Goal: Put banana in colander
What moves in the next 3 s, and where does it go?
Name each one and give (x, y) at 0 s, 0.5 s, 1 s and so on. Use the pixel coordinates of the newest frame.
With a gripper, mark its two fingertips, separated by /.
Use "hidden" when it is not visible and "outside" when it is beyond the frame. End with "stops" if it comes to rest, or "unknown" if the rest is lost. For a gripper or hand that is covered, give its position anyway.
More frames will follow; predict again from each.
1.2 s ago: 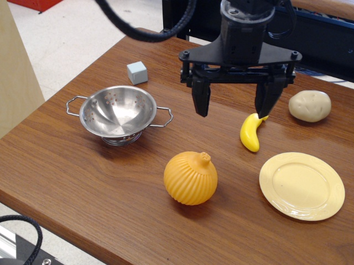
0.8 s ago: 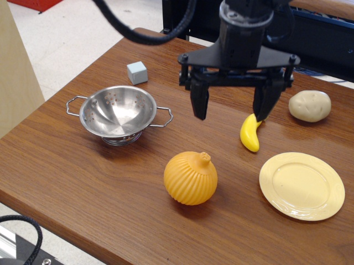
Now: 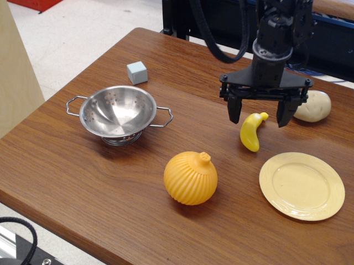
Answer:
yellow toy banana: (251, 131) (251, 131) (233, 115) (210, 96) (185, 89) (159, 101) (133, 112)
black robot gripper: (235, 123)/(281, 126) (230, 134)/(275, 137) (213, 122)/(251, 124) (193, 106)/(224, 104) (170, 95)/(200, 92) (143, 94)/(180, 92) (116, 94)/(161, 91)

